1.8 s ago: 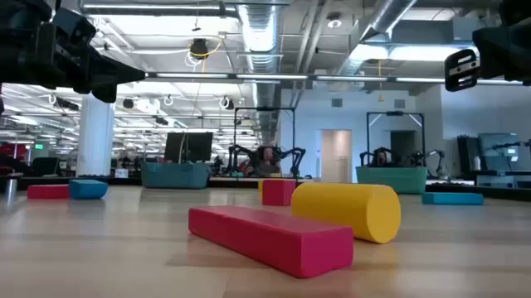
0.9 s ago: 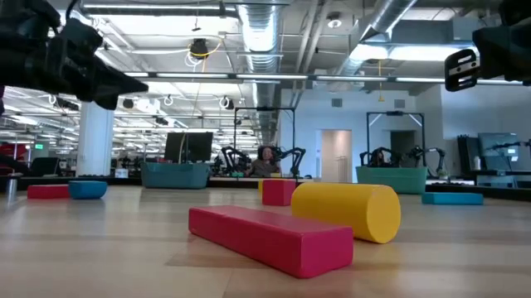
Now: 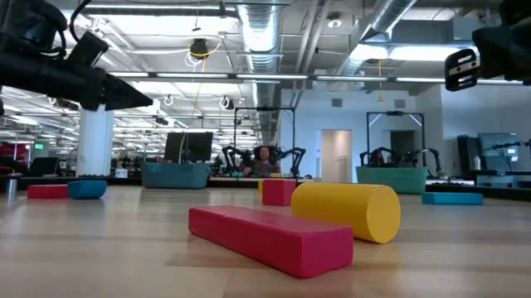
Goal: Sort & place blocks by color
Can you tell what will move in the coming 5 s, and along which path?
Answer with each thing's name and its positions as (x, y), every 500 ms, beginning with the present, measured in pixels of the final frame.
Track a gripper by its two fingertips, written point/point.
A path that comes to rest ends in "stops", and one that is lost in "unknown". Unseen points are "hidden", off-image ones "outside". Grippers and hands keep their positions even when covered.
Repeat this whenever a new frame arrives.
blue rectangular block: (452, 199) (452, 199) (452, 199) (452, 199) (452, 199) (452, 199) (451, 198) (450, 198) (461, 197) (462, 189) (409, 162)
robot's left gripper: (150, 105)/(150, 105) (149, 81)/(149, 81) (147, 60)/(147, 60) (151, 63)/(151, 63) (155, 80)/(155, 79) (167, 83)/(168, 76) (183, 91)/(185, 85) (203, 94)/(205, 89) (202, 98)/(206, 94) (199, 108)/(203, 106) (194, 120)/(199, 118)
robot's right gripper: (483, 35)/(479, 37) (465, 14)/(461, 16) (423, 74)/(424, 75) (415, 110)/(416, 111) (390, 106)/(391, 108) (391, 130)/(396, 135) (440, 178)/(438, 179) (444, 189)/(440, 188) (458, 198)/(445, 195) (441, 203)/(434, 200) (369, 146)/(370, 145)

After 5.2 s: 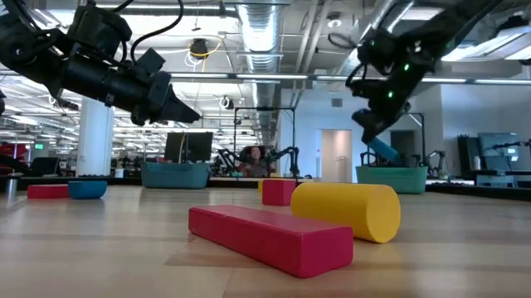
robot's left gripper: (194, 120)/(199, 118) (184, 141)/(189, 139) (183, 142)/(189, 140) (194, 119)/(199, 116) (214, 67)/(216, 64) (225, 44)/(227, 42) (226, 66)/(226, 63) (225, 68)/(226, 65) (225, 69)/(226, 66) (221, 82)/(223, 81) (220, 85)/(222, 85)
robot's right gripper: (363, 142)/(365, 140) (376, 175)/(381, 172) (375, 150)/(386, 147) (417, 147)/(427, 149) outside outside outside outside (478, 195)/(480, 189) (446, 192)/(465, 190) (466, 220)/(477, 214)

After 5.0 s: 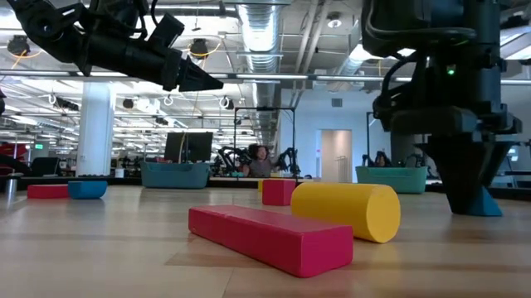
blue triangular block: (476, 202) (402, 164) (358, 142) (358, 162) (379, 162) (402, 168) hidden hidden hidden hidden hidden
green plastic bin: (392, 180) (392, 180) (392, 180) (402, 180) (417, 180) stops
robot's left gripper: (220, 85)/(222, 85) (222, 79)/(224, 78) (221, 82)/(223, 82) (213, 98)/(217, 99) (209, 105)/(212, 108) (212, 99)/(215, 101) (212, 100)/(215, 102) (212, 108)/(215, 106) (201, 97)/(194, 88) (161, 84)/(158, 78) (126, 87)/(125, 82)
robot's right gripper: (466, 220)/(477, 214) (393, 154)/(394, 154) (356, 136)/(356, 136) (363, 159)/(363, 159) (369, 142)/(369, 142) (399, 165)/(401, 165) (379, 164)/(391, 162) (307, 118)/(321, 124) (250, 87)/(263, 97) (152, 106)/(181, 116) (96, 130)/(133, 129)

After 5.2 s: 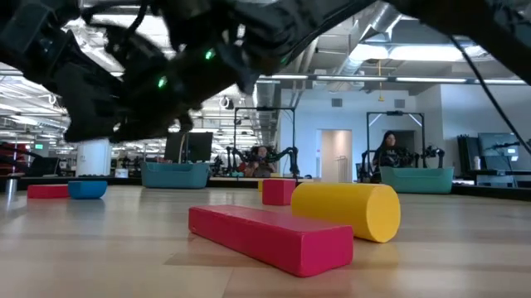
blue half-round block: (87, 190) (87, 190) (90, 189) (92, 188) (95, 188) (91, 187) (90, 187) (90, 187) (97, 187) (101, 187) (154, 186)
robot's left gripper: (123, 90)/(123, 86) (119, 98)/(121, 94) (118, 101)/(120, 96) (117, 102)/(119, 97) (114, 108)/(116, 103) (115, 107)/(118, 102) (115, 108)/(120, 99) (116, 110)/(120, 104) (113, 118)/(118, 110) (113, 118)/(118, 111) (99, 131)/(102, 121)
robot's right gripper: (70, 141)/(114, 142) (72, 172)/(115, 174) (81, 182)/(116, 185) (91, 191)/(115, 193) (106, 191)/(121, 192) (103, 178)/(127, 181) (77, 130)/(103, 139) (72, 169)/(97, 173) (77, 191)/(101, 194) (89, 191)/(104, 193) (159, 194)/(165, 192)

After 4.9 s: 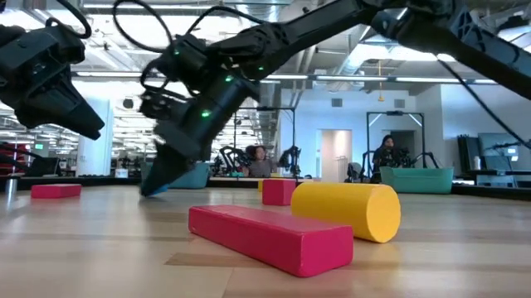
blue half-round block: (154, 186) hidden hidden hidden (406, 160) hidden hidden hidden hidden hidden hidden
green plastic bin: (417, 180) (417, 180) (417, 180) (417, 180) (417, 180) (410, 180) (397, 180) (384, 180) (396, 180) (404, 180) (404, 180)
robot's left gripper: (99, 133)/(102, 124) (116, 111)/(122, 101) (134, 138)/(145, 134) (164, 130)/(174, 130) (167, 134)/(177, 134) (199, 141)/(208, 140) (234, 134)/(238, 128) (227, 141)/(231, 137) (217, 152)/(222, 150) (205, 162)/(210, 162) (209, 156)/(215, 156)
robot's right gripper: (150, 195)/(156, 192) (199, 135)/(202, 137) (274, 122)/(280, 120) (362, 143)/(375, 140) (399, 170)/(417, 165) (380, 172)/(399, 167) (325, 110)/(339, 119) (320, 182)/(337, 179) (382, 189)/(396, 177) (325, 182)/(342, 178) (275, 165)/(293, 168)

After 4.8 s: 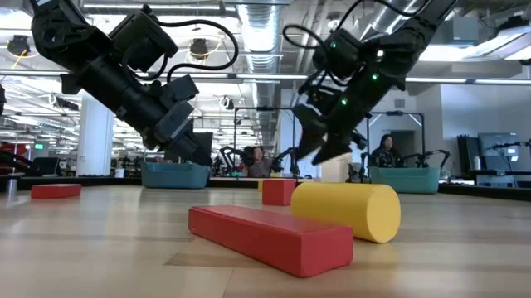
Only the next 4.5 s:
yellow cube: hidden hidden hidden (267, 188) (259, 153) (261, 124) (263, 100) (260, 88) (254, 83) (252, 82)
robot's left gripper: (205, 162)/(210, 162) (208, 158)/(213, 159) (204, 160)/(209, 162) (203, 158)/(208, 161) (212, 155)/(214, 158) (226, 141)/(228, 139) (239, 104)/(242, 87) (249, 94)/(247, 71) (251, 94)/(251, 71) (254, 90)/(255, 73)
robot's right gripper: (293, 160)/(312, 164) (261, 179)/(280, 180) (272, 190)/(283, 189) (267, 191)/(276, 189) (264, 164)/(269, 163) (254, 115)/(258, 116) (268, 105)/(274, 101) (261, 96)/(266, 91) (253, 84)/(258, 79) (253, 85)/(257, 79)

